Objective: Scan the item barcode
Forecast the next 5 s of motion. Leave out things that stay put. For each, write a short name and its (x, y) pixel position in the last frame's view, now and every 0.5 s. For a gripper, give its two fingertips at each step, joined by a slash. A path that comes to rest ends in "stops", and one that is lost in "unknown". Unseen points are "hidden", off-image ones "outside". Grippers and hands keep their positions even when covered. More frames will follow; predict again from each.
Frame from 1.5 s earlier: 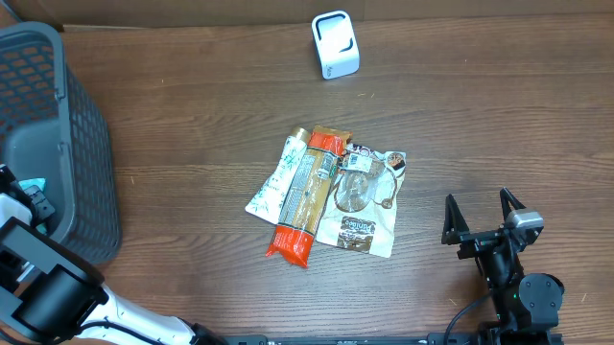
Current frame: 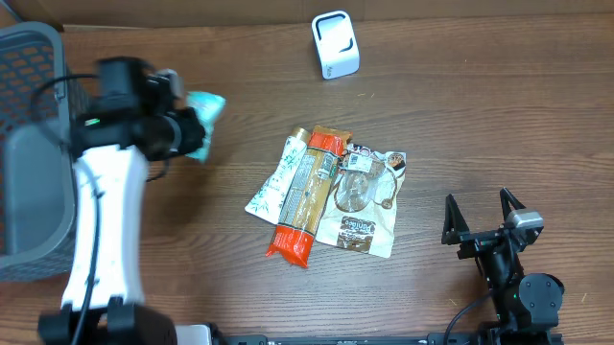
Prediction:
teal packet: (201, 125) (249, 170) (273, 189) (264, 191) (255, 193) (246, 195) stops
white tube with gold cap: (279, 178) (282, 179) (296, 184) stops
orange spaghetti pack: (309, 196) (312, 196) (330, 197) stops
beige and brown pouch: (364, 199) (367, 199) (385, 198) (386, 198) (387, 198) (388, 198) (388, 198) (388, 198) (388, 198) (394, 182) (400, 166)
robot's left gripper: (201, 130)/(202, 130) (250, 179)/(251, 179) (266, 194)/(292, 187) (223, 175)/(265, 162) (224, 133)/(266, 122) (188, 72)/(239, 66) stops
robot's right gripper: (451, 197)/(501, 190) (451, 197)/(501, 190) (451, 197)/(501, 190) (451, 197)/(501, 190) (451, 197)/(501, 190) (440, 200)/(485, 189) (462, 154)/(498, 165) (435, 181)/(459, 194) (395, 175)/(418, 176) (363, 190)/(368, 190) (381, 193)/(383, 193)

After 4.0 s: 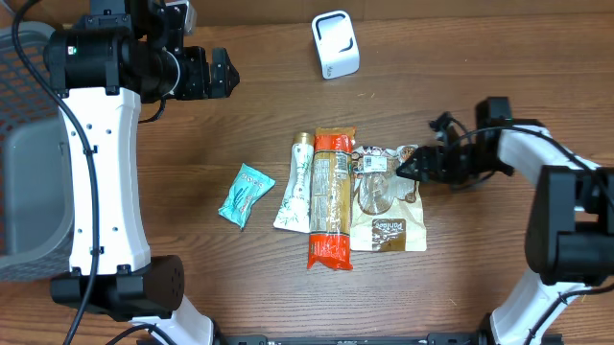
beige and brown pouch: (388, 198) (394, 182) (400, 166) (406, 150) (404, 115) (395, 53) (382, 43) (369, 34) (361, 31) (365, 31) hidden
robot's right gripper: (395, 175)/(418, 176) (363, 190)/(368, 190) (381, 193)/(383, 193) (392, 128)/(394, 129) (392, 99)/(394, 96) (384, 25)/(389, 23) (374, 12)/(378, 8) (347, 13)/(350, 10) (350, 25)/(352, 21) (351, 22)/(353, 19) (458, 11)/(465, 10)

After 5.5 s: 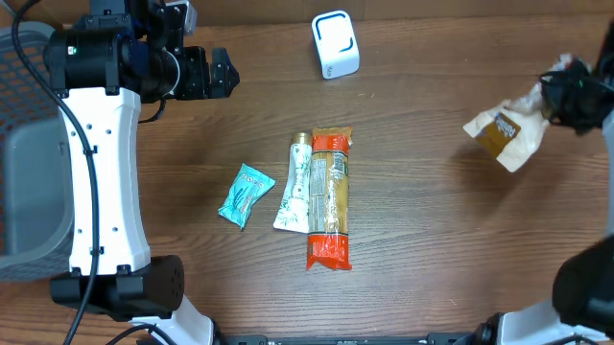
orange spaghetti pack: (329, 198) (329, 198) (329, 198) (329, 198) (329, 198) (329, 198) (329, 198) (329, 198) (333, 198) (339, 196) (342, 196)
beige and brown pouch: (523, 117) (519, 164) (520, 172) stops
robot's right gripper: (550, 101)/(554, 105) (529, 144)/(545, 179) (553, 94)/(583, 131) (383, 143)/(421, 155) (307, 181)/(343, 181) (294, 196)/(329, 195) (283, 211)/(318, 208) (274, 225)/(309, 220) (286, 221)/(321, 218) (330, 194)/(365, 187) (338, 205)/(367, 194)

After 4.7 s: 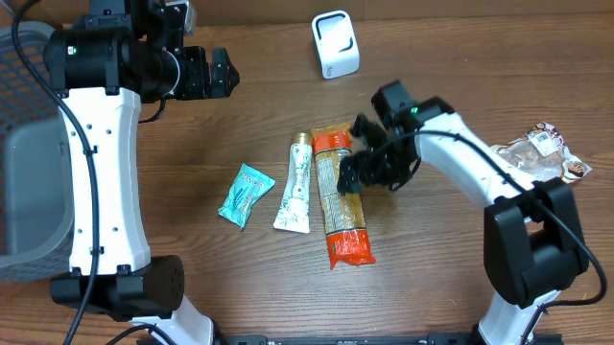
orange spaghetti pack: (342, 196) (342, 196) (342, 196) (384, 180) (373, 189) (373, 189) (368, 190) (361, 193) (366, 194) (352, 130) (341, 91)
robot's right gripper: (340, 194)/(373, 184) (340, 202)/(362, 192) (348, 200)/(351, 199) (397, 181)/(399, 180) (352, 201)/(384, 184) (369, 170)/(411, 159) (369, 210)/(400, 201) (358, 220)/(372, 215) (367, 214)/(370, 214) (346, 146)/(349, 146) (346, 138)/(349, 137)

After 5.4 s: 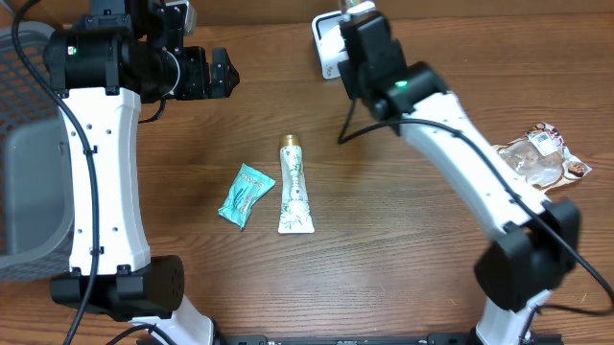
orange spaghetti pack: (351, 4) (359, 18) (366, 33) (367, 35) (388, 48) (424, 68) (496, 103) (507, 152) (511, 158) stops
beige and brown pouch: (520, 172) (520, 172) (520, 172) (520, 172) (520, 172) (520, 172) (524, 174) (537, 186) (556, 206) stops
robot's right gripper: (368, 57)/(373, 55) (374, 37)/(377, 34) (387, 45)/(389, 42) (387, 48)/(389, 45) (374, 65)/(375, 61) (428, 92)/(433, 91) (482, 124)/(486, 127) (497, 156)/(523, 189) (460, 95)/(489, 123) (317, 152)/(345, 153) (295, 178)/(320, 172)

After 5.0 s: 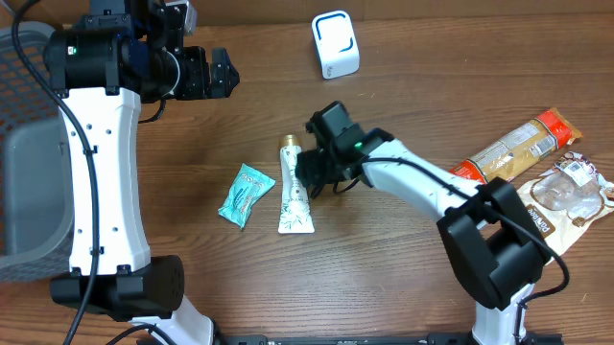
white tube with gold cap: (295, 186) (302, 183) (309, 180) (319, 178) (340, 176) (348, 175) (348, 175) (344, 174) (337, 162) (353, 118) (352, 110)
robot's right gripper: (295, 178)/(320, 172) (291, 177)/(311, 167) (308, 174)/(314, 172) (321, 170)/(323, 170) (355, 163)/(366, 164) (351, 158)/(372, 158) (334, 189)/(357, 181) (346, 185)/(347, 185) (334, 177)/(334, 177) (355, 130)/(355, 130) (352, 124)/(352, 124)

